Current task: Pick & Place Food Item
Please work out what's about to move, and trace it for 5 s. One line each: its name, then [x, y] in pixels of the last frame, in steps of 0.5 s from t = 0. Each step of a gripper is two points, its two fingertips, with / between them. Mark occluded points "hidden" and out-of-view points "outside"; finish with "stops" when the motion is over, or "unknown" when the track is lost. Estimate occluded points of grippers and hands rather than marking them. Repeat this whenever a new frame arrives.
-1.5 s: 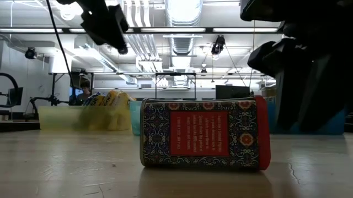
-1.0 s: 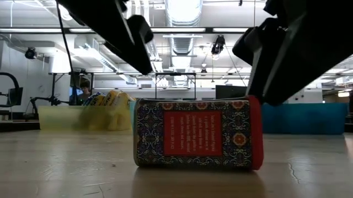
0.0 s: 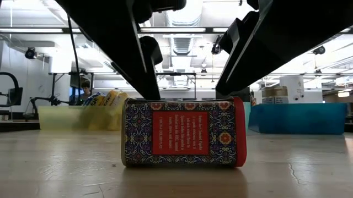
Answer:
patterned paprika tin with red lid: [184, 132] [184, 131] [184, 130] [187, 132] [189, 132] [185, 99] [180, 58] [175, 22] [170, 5] [167, 1] hidden
robot's left gripper: [156, 100]/[137, 75] [171, 97]/[162, 65] [170, 115]/[162, 100] [167, 118]/[155, 104] [169, 142]/[153, 151] [172, 132]/[162, 136] [160, 135]/[142, 126] [157, 43]/outside [152, 17]/outside [149, 18]/outside outside
robot's right gripper: [229, 87]/[220, 92] [230, 87]/[220, 92] [265, 73]/[254, 77] [291, 68]/[279, 74] [301, 80]/[288, 85] [305, 77]/[290, 83] [301, 65]/[283, 72] outside/[248, 3] outside outside outside

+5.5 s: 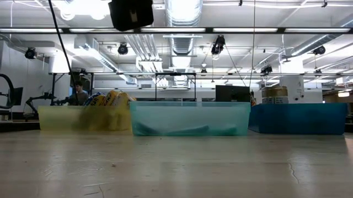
patterned paprika tin with red lid: hidden hidden hidden hidden hidden hidden [254, 30] [269, 56] [289, 70] [297, 88] [297, 94]
robot's left gripper: outside outside outside outside outside outside [135, 35]/[137, 5] [130, 46]/[131, 23] [126, 52]/[124, 33] stops
robot's right gripper: outside outside outside outside outside outside [257, 24]/[268, 31] [264, 50]/[277, 52] [280, 62]/[294, 61] [287, 84]/[296, 83] [290, 88]/[293, 87]

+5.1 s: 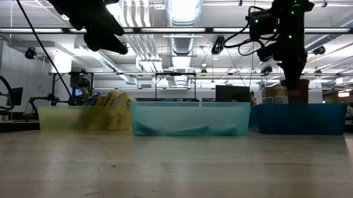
patterned paprika tin with red lid: [296, 95] [297, 108] [294, 114] stops
gold can with white label: [275, 96] [273, 96] [265, 97] stops
robot's left gripper: [127, 52]/[123, 34] [127, 52]/[123, 34] [127, 52]/[123, 34] [127, 51]/[123, 35] [127, 51]/[123, 35] [127, 51]/[123, 35] [131, 43]/[127, 24] [129, 6]/outside [125, 11]/outside [120, 0]/outside [109, 15]/[108, 13]
robot's right gripper: [291, 89]/[293, 88] [293, 105]/[292, 104] [288, 110]/[288, 108] [286, 109]/[288, 106] [290, 108]/[291, 105] [294, 100]/[296, 98] [278, 69]/[286, 72] [280, 52]/[284, 59] [265, 39]/[265, 40] [266, 25]/[266, 26] outside

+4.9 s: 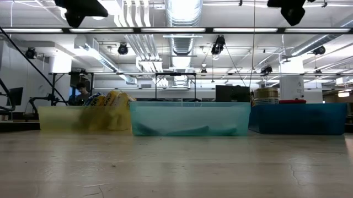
robot's left gripper: [109, 14]/[109, 12] [105, 32]/[104, 30] [102, 54]/[101, 52] [94, 64]/[93, 62] [90, 67]/[88, 65] [88, 64]/[86, 62] [91, 78]/[89, 76] stops
robot's right gripper: [269, 7]/[268, 8] outside outside [300, 10]/[298, 12] [299, 20]/[297, 22] [301, 25]/[298, 26] [304, 28]/[301, 29] [303, 31]/[301, 33] stops

